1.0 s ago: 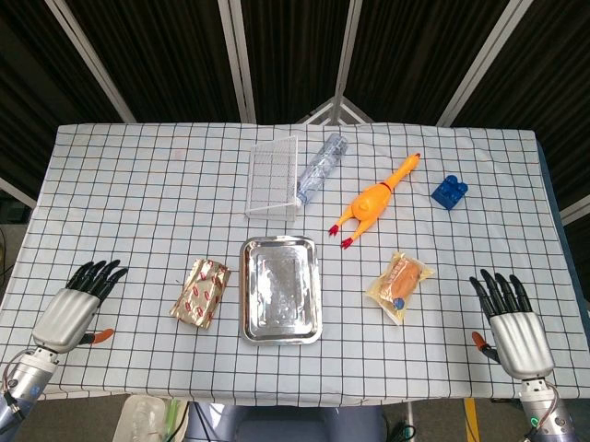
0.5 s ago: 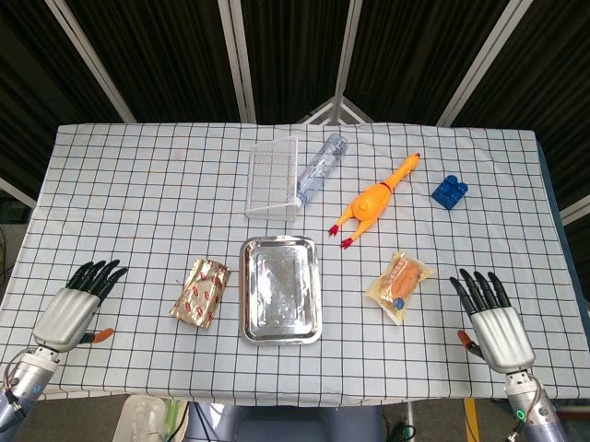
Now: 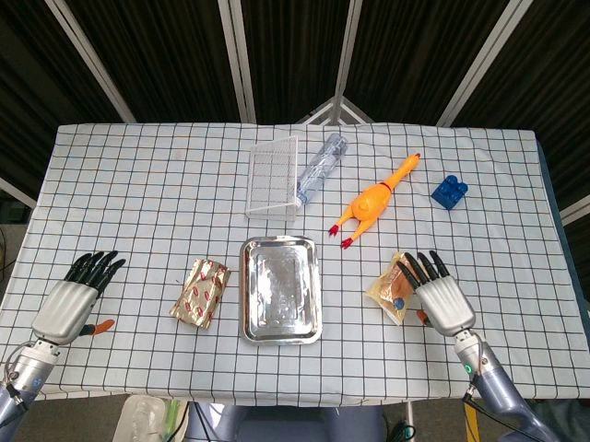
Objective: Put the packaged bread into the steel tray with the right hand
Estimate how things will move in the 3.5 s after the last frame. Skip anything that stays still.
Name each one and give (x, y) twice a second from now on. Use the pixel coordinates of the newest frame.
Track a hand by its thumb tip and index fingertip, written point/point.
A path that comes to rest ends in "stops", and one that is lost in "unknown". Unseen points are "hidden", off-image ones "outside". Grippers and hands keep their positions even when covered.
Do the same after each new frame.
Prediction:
packaged bread: (399, 286) (399, 288) (403, 288) (388, 287) (336, 284) (295, 283) (277, 282) (277, 282)
right robot hand: (418, 311)/(398, 262) (387, 299)/(371, 261) (386, 295)/(373, 277) (369, 295)/(355, 277) (313, 294)/(300, 274) (277, 291)/(262, 255) (289, 289)/(276, 246) (315, 285)/(302, 239)

